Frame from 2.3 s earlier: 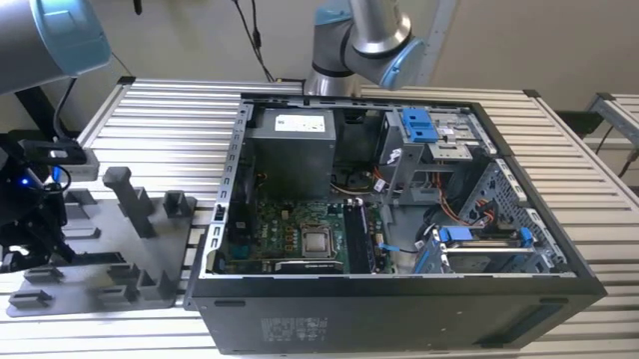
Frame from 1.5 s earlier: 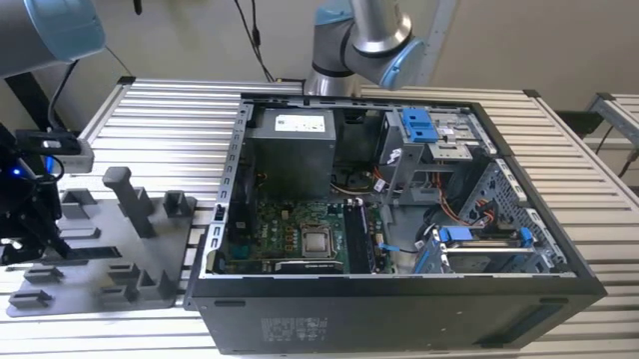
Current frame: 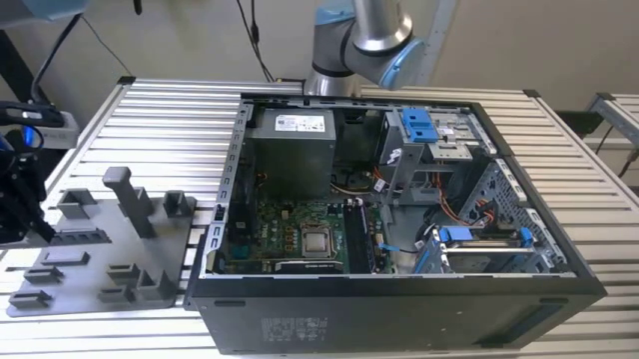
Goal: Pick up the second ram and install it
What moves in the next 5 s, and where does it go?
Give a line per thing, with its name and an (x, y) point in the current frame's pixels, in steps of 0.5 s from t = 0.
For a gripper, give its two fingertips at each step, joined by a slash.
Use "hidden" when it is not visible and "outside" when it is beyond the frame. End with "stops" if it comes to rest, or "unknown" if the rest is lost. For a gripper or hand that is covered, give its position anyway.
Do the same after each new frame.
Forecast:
RAM stick: (54, 238) (51, 234) (48, 230) (45, 226) (38, 219) (30, 209) (21, 197) (9, 182) (1, 168) stops
gripper: (42, 242)/(40, 245) (38, 238)/(36, 240) (36, 233)/(35, 236) (33, 229)/(32, 232) (27, 222)/(25, 225) (17, 212)/(15, 215) (4, 200)/(3, 202) outside outside stops

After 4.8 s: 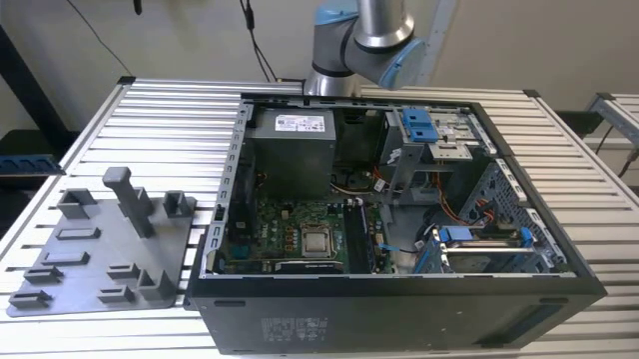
RAM stick: (0, 166) (0, 166) (2, 166) (8, 166) (17, 166) (25, 166) (33, 166) (38, 166) (44, 166) (52, 166) (58, 166)
gripper: outside outside outside outside (1, 166)/outside (12, 166)/(10, 169) (20, 166)/(18, 169) (25, 166)/(23, 169) (32, 166)/(30, 168) (40, 166)/(38, 168) (47, 165)/(46, 168)

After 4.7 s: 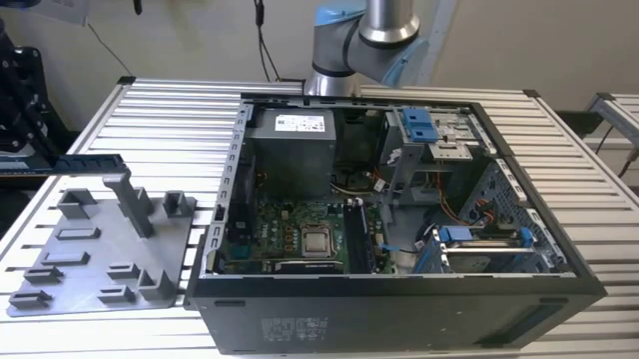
RAM stick: (55, 166) (61, 166) (67, 166) (74, 166) (78, 166) (81, 166) (83, 166) (85, 166) (87, 166) (92, 166) (100, 166)
gripper: (43, 166)/(41, 168) (50, 165)/(48, 168) (56, 165)/(54, 168) (63, 165)/(62, 168) (68, 165)/(66, 168) (71, 165)/(70, 168) (73, 165)/(72, 168) (75, 165)/(74, 168) (77, 165)/(75, 168) (81, 165)/(80, 168) (90, 165)/(89, 168)

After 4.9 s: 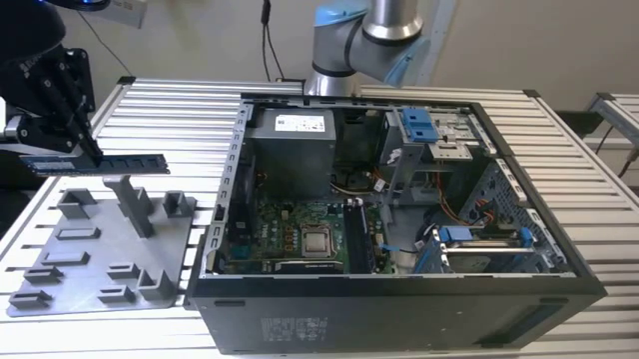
RAM stick: (97, 166) (112, 166) (128, 166) (144, 166) (161, 166) (176, 166) (191, 166) (208, 166) (228, 166) (247, 166) (260, 166)
gripper: (88, 165)/(87, 168) (102, 165)/(101, 168) (118, 165)/(117, 168) (136, 165)/(135, 167) (154, 164)/(153, 167) (169, 164)/(169, 167) (185, 164)/(184, 167) (204, 164)/(203, 167) (221, 164)/(221, 166) (242, 164)/(242, 166) (253, 163)/(253, 166)

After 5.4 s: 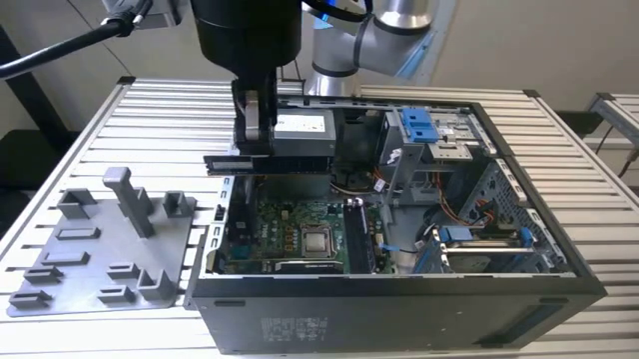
RAM stick: (269, 166) (286, 165) (304, 165) (321, 165) (339, 165) (356, 165) (373, 165) (388, 165) (398, 165) stops
gripper: (263, 163)/(263, 166) (281, 162)/(281, 165) (299, 162)/(299, 165) (317, 162)/(317, 165) (335, 162)/(336, 164) (353, 162)/(353, 164) (371, 161)/(371, 164) (384, 161)/(385, 164) (393, 161)/(394, 164) stops

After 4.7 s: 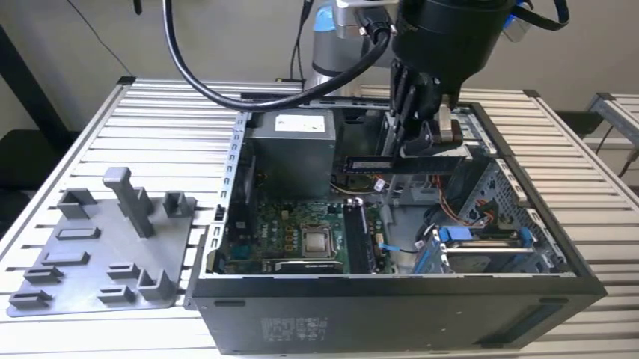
RAM stick: (404, 165) (402, 161) (399, 156) (396, 147) (392, 139) (390, 134) (388, 130) stops
gripper: (399, 161)/(400, 164) (397, 158)/(397, 161) (393, 153)/(394, 155) (389, 143)/(390, 145) (386, 135)/(387, 137) (384, 129)/(384, 131) (382, 125)/(383, 127) stops

